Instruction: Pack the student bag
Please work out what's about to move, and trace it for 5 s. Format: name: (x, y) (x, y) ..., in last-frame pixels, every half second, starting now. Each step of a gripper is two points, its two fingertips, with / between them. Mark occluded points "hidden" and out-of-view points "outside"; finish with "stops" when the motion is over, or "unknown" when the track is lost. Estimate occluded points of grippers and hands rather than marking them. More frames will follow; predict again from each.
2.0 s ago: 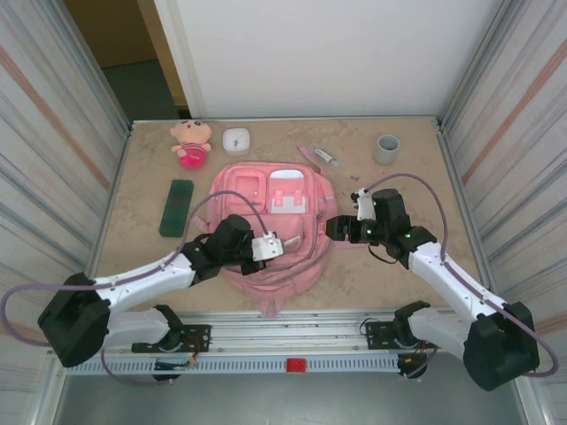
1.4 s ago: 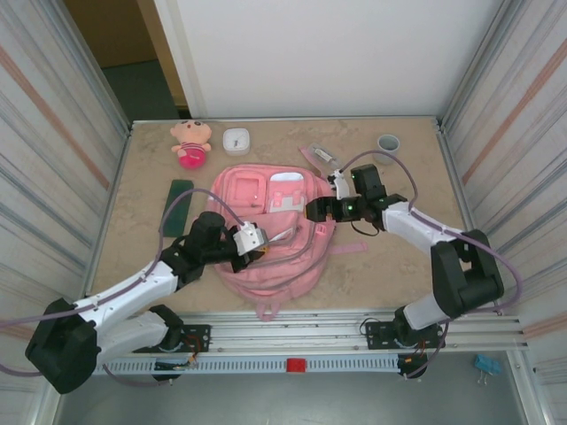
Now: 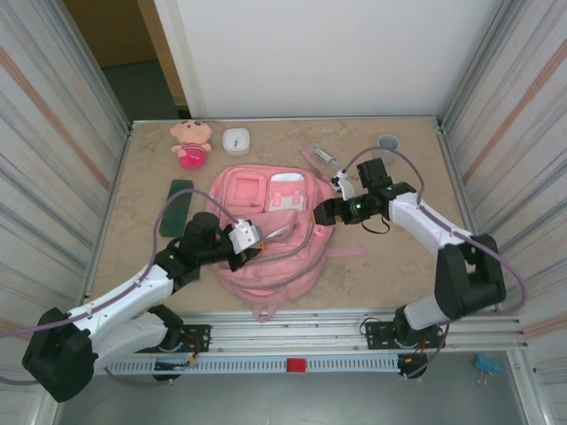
robot's left gripper: (264, 240)/(265, 241) (264, 240)/(265, 241) (264, 240)/(264, 241) (264, 240)/(264, 241) (264, 240)/(264, 241) (263, 234)/(264, 235) (263, 231)/(264, 232) (261, 225)/(262, 226) (268, 228)/(269, 230) (267, 228)/(267, 229) (269, 231)/(271, 233)
robot's right gripper: (312, 219)/(327, 218) (304, 212)/(315, 210) (311, 215)/(315, 214) (315, 215)/(315, 215) (315, 214)/(315, 214) (311, 229)/(311, 229) (304, 239)/(305, 239) (298, 238)/(298, 238) (272, 249)/(272, 248) (298, 225)/(310, 228) (288, 224)/(295, 230)

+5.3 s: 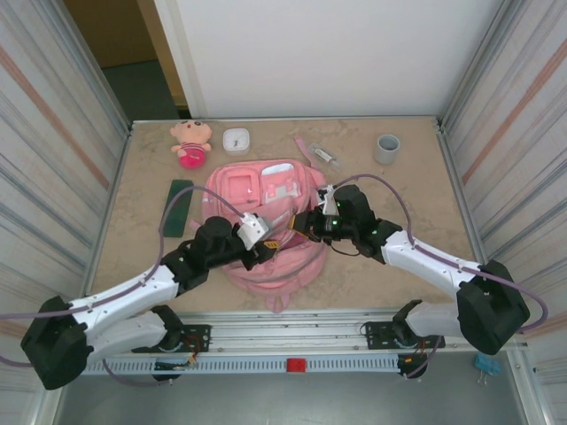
pink backpack: (266, 226) (266, 226) (264, 226) (264, 226) (265, 225) (272, 223) (278, 221) (280, 219) stops
robot's left gripper: (272, 231)/(279, 243) (276, 248)/(288, 259) (264, 254)/(278, 259) (259, 262)/(272, 265) (270, 259)/(272, 260) (257, 260)/(257, 260) (261, 257)/(262, 257) (263, 255)/(264, 255) (272, 254)/(273, 254) (274, 250)/(274, 251) (249, 251)/(250, 251)
robot's right gripper: (289, 225)/(291, 226) (287, 227)/(289, 228) (285, 229)/(287, 230) (284, 229)/(286, 230) (285, 230)/(287, 230) (304, 217)/(308, 220) (283, 232)/(291, 239) (295, 227)/(296, 228) (293, 227)/(302, 236) (284, 228)/(289, 232) (297, 217)/(301, 222)

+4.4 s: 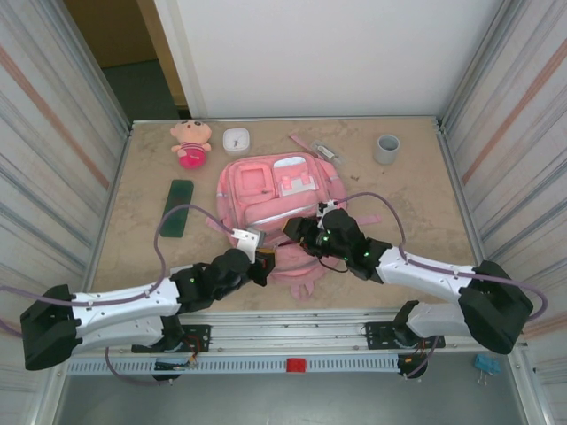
pink backpack: (282, 218) (284, 218) (285, 218) (289, 220) (293, 225) (296, 220) (298, 213) stops
dark green pencil case: (176, 208) (176, 208) (176, 208) (176, 208) (176, 208) (176, 208) (176, 208) (176, 208) (176, 208) (188, 208) (207, 207)
robot's left gripper: (275, 252)/(276, 252) (254, 251)/(254, 251) (253, 251)/(253, 251) (246, 241)/(247, 241) (235, 226)/(236, 226) (222, 218)/(234, 216) (187, 209)/(213, 198) (163, 197)/(192, 190) (162, 200)/(190, 196) (169, 200)/(191, 199) (179, 203)/(199, 200)
robot's right gripper: (282, 227)/(291, 235) (293, 221)/(294, 222) (279, 226)/(290, 235) (290, 222)/(292, 223) (298, 208)/(300, 209) (298, 205)/(300, 206) (294, 208)/(312, 215) (298, 228)/(320, 224) (293, 238)/(313, 228) (292, 239)/(311, 228) (299, 240)/(318, 229)

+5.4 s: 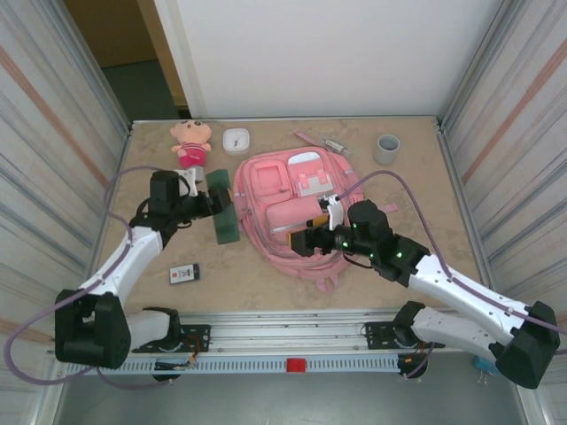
pink backpack: (298, 213) (298, 213) (298, 213) (298, 213) (298, 213) (297, 215) (296, 218) (290, 223) (286, 226) stops
dark green pencil case: (222, 206) (259, 205) (271, 205) (310, 199) (359, 194) (364, 199) (369, 199) (368, 200) (346, 223) (322, 236) (307, 234)
robot's left gripper: (216, 199)/(230, 194) (257, 192)/(262, 195) (266, 192)/(268, 196) (252, 195)/(267, 199) (269, 223)/(286, 243) (293, 222)/(306, 246) (296, 220)/(297, 221) (279, 220)/(281, 222) (279, 218)/(281, 218) (279, 213)/(280, 214) (278, 211)/(280, 212)
robot's right gripper: (287, 235)/(306, 224) (271, 232)/(282, 221) (265, 226)/(269, 218) (302, 208)/(311, 203) (349, 205)/(365, 211) (349, 208)/(365, 214) (354, 206)/(370, 213) (354, 206)/(370, 214) (339, 225)/(351, 234) (304, 239)/(316, 252) (297, 230)/(311, 248)

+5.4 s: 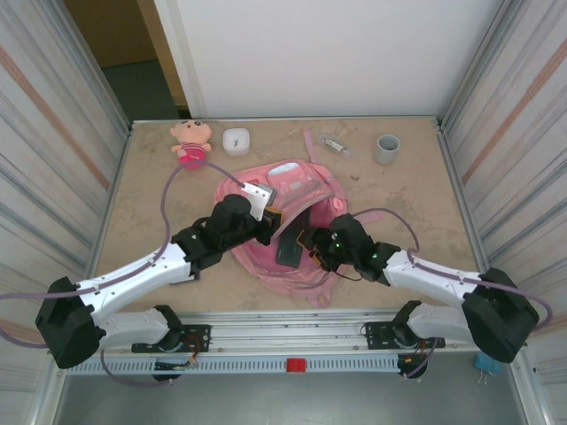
pink backpack: (284, 226) (284, 226) (277, 220) (277, 220) (277, 220) (270, 219) (251, 215) stops
dark green pencil case: (295, 233) hidden hidden hidden (285, 191) hidden hidden hidden hidden hidden hidden
robot's left gripper: (279, 211)/(281, 211) (278, 209)/(279, 210) (273, 205)/(274, 205) (271, 203)/(272, 204) (268, 207)/(270, 207) (248, 223)/(272, 222) (215, 251)/(236, 236) (250, 247)/(275, 238) (230, 253)/(251, 236) (184, 276)/(200, 248) (174, 294)/(179, 265)
robot's right gripper: (298, 241)/(309, 254) (272, 225)/(280, 232) (271, 226)/(279, 233) (260, 218)/(267, 225) (302, 213)/(316, 221) (311, 215)/(330, 218) (304, 214)/(324, 217) (287, 225)/(306, 228) (305, 232)/(323, 237) (327, 209)/(347, 215) (310, 220)/(330, 223)

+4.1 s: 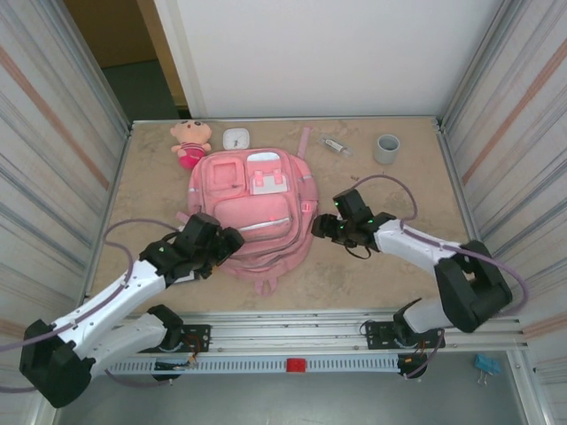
black eraser in white sleeve: (184, 274) (184, 274) (184, 274) (185, 273) (187, 268) (189, 265) (191, 261) (194, 258) (213, 246) (229, 235) (235, 232)
robot's left gripper: (219, 260)/(240, 241) (179, 282)/(191, 253) (174, 296)/(179, 266) (180, 301)/(186, 272) (186, 290)/(193, 262) (185, 285)/(192, 256) (186, 277)/(192, 257) (190, 269)/(195, 252) (214, 250)/(220, 234) (231, 239)/(236, 223) (239, 238)/(243, 221)
robot's right gripper: (315, 229)/(334, 235) (324, 211)/(344, 216) (307, 220)/(327, 223) (304, 221)/(324, 223) (304, 222)/(324, 225) (304, 222)/(324, 225) (304, 222)/(325, 225) (302, 221)/(322, 224) (261, 243)/(277, 241) (242, 246)/(252, 243) (243, 240)/(247, 239)

